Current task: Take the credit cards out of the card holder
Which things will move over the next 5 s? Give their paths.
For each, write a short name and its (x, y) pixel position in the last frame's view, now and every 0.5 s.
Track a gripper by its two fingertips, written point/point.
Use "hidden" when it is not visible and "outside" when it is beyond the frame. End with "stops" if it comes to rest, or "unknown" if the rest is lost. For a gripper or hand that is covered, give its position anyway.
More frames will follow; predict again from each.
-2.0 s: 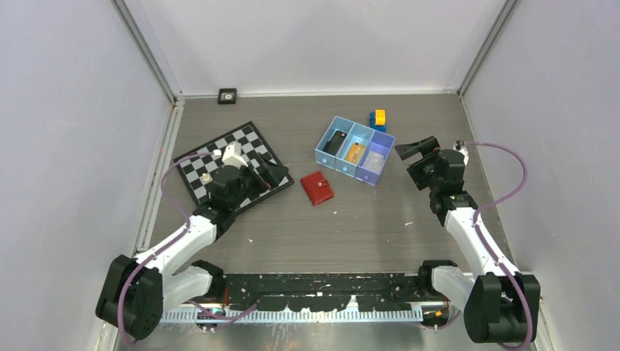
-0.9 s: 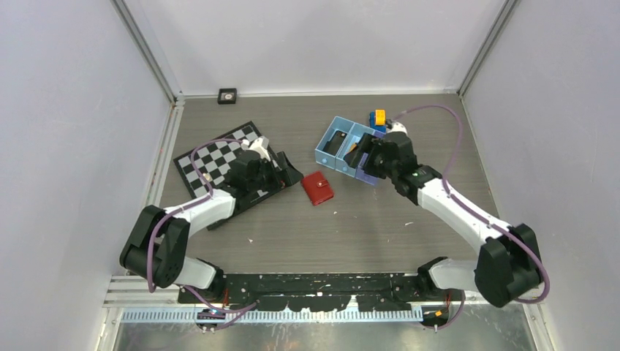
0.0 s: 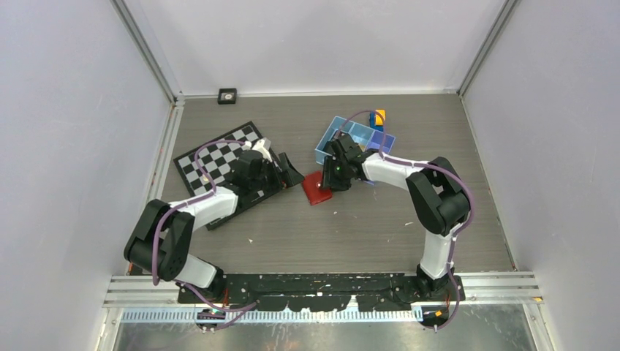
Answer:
red card holder: (317, 188) (317, 188) (327, 172) (324, 165) (320, 165) (317, 166) (317, 169) (318, 175) (316, 178) (314, 181) (313, 183)
robot's left gripper: (285, 184)/(303, 178) (288, 186)/(305, 179) (299, 181)/(313, 174) (312, 171)/(318, 164) (315, 166)/(316, 163) (313, 164)/(314, 163) (313, 166)/(313, 165) (315, 175)/(316, 175) (311, 180)/(312, 180) stops
robot's right gripper: (321, 189)/(330, 190) (326, 189)/(326, 189) (331, 175)/(331, 175) (329, 169)/(329, 169) (324, 171)/(324, 171) (327, 171)/(327, 171) (323, 171)/(331, 172) (320, 175)/(338, 177) (324, 174)/(339, 175) (324, 178)/(345, 178) (314, 179)/(331, 179)

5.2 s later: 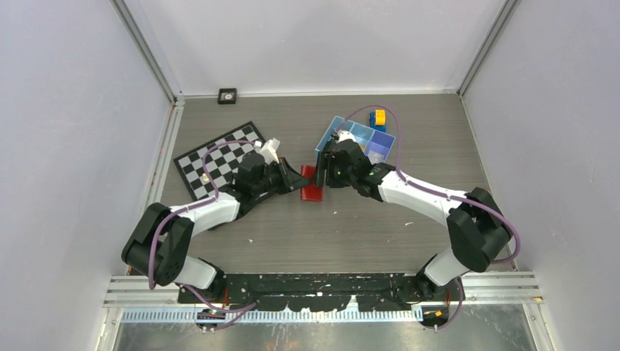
red card holder: (312, 183) (305, 186) (297, 189) (294, 188) (296, 182) (300, 180) (303, 180) (305, 179) (309, 183) (314, 188) (314, 190)
robot's left gripper: (308, 182)/(309, 181) (303, 183)/(304, 183) (293, 187)/(295, 186) (289, 188)/(290, 187) (290, 181)/(291, 181) (294, 179)/(296, 178) (298, 177)/(299, 176) (299, 178)/(300, 177) (299, 179)/(302, 178) (284, 180)/(301, 172) (291, 189)/(313, 190)
robot's right gripper: (313, 180)/(329, 179) (308, 181)/(322, 181) (302, 185)/(313, 183) (304, 186)/(312, 184) (325, 191)/(334, 189) (315, 180)/(333, 178) (318, 184)/(330, 183) (322, 181)/(330, 181) (326, 181)/(326, 181) (327, 182)/(327, 182) (329, 187)/(330, 187)

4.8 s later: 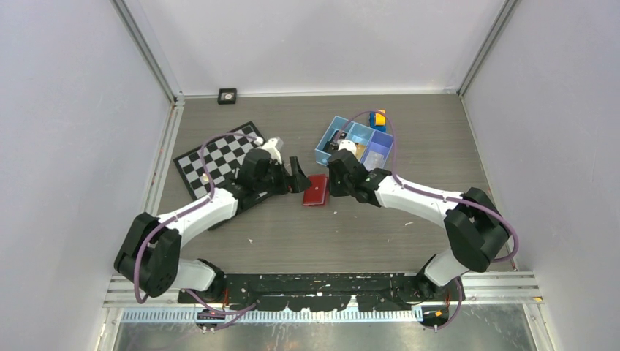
robot's left gripper: (289, 185)/(310, 183) (295, 193)/(317, 194) (303, 198)/(320, 199) (299, 192)/(305, 191) (290, 186)/(292, 185) (280, 183)/(283, 182) (262, 191)/(282, 182) (293, 190)/(313, 187) (301, 195)/(318, 192) (303, 195)/(321, 192) (306, 196)/(320, 195)

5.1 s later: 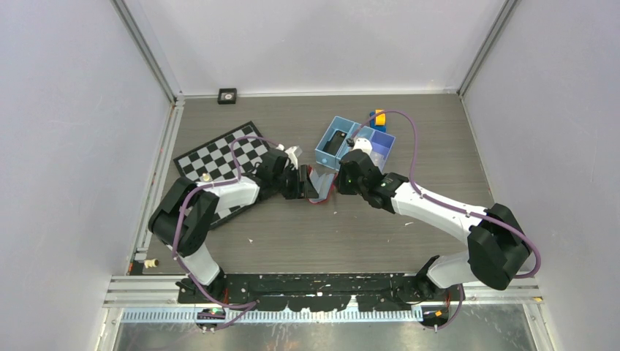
robot's right gripper: (337, 182)/(337, 182) (342, 180)/(342, 180) (335, 180)/(349, 184) (339, 188)/(354, 194) (339, 188)/(348, 191) (334, 191)/(344, 193) (334, 188)/(341, 188) (340, 178)/(340, 178) stops

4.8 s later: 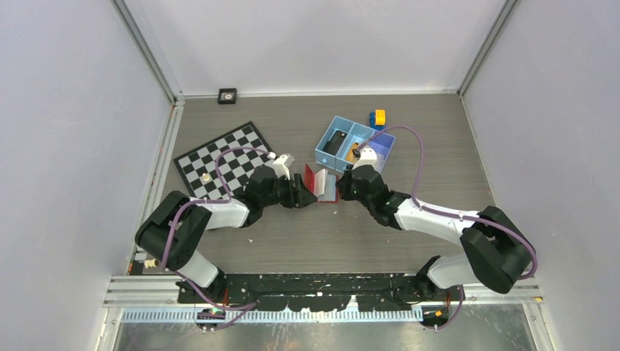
robot's left gripper: (307, 196)/(316, 198) (307, 194)/(318, 195) (300, 193)/(316, 196) (297, 189)/(315, 194) (298, 191)/(314, 194) (305, 189)/(312, 190) (309, 187)/(310, 187) (315, 186)/(316, 186) (315, 192)/(315, 192) stops
robot's right gripper: (338, 183)/(338, 183) (335, 181)/(336, 181) (323, 181)/(324, 181) (311, 179)/(312, 179) (310, 177)/(311, 177) (312, 177)/(313, 177) (332, 176)/(334, 176) (345, 179)/(347, 179) (339, 187)/(357, 193) (344, 189)/(361, 195) (347, 193)/(348, 193)

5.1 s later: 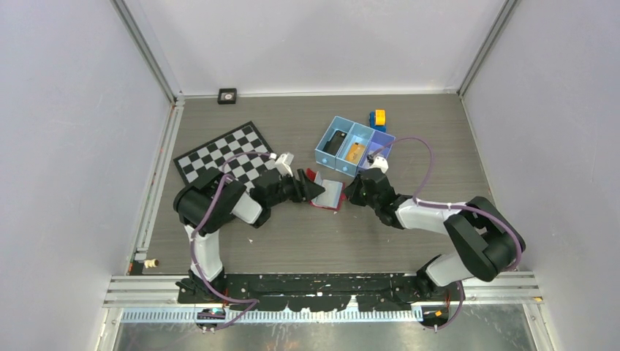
red card holder: (326, 191) (326, 187) (317, 188) (313, 178) (312, 169) (311, 170) (312, 171) (312, 171) (310, 169) (313, 170) (318, 180)
robot's left gripper: (314, 188)/(324, 188) (322, 184)/(326, 185) (310, 191)/(310, 191) (309, 174)/(310, 174) (308, 163)/(308, 163) (308, 168)/(308, 168) (309, 170)/(310, 170) (309, 168)/(309, 168) (309, 168)/(309, 168) (308, 165)/(309, 165) (312, 176)/(316, 174)
robot's right gripper: (345, 191)/(346, 191) (342, 191)/(342, 192) (334, 189)/(351, 192) (330, 192)/(345, 196) (322, 190)/(333, 193) (323, 187)/(332, 190) (329, 189)/(339, 191) (325, 188)/(336, 191) (319, 183)/(328, 186) (327, 182)/(327, 182) (331, 187)/(331, 187)

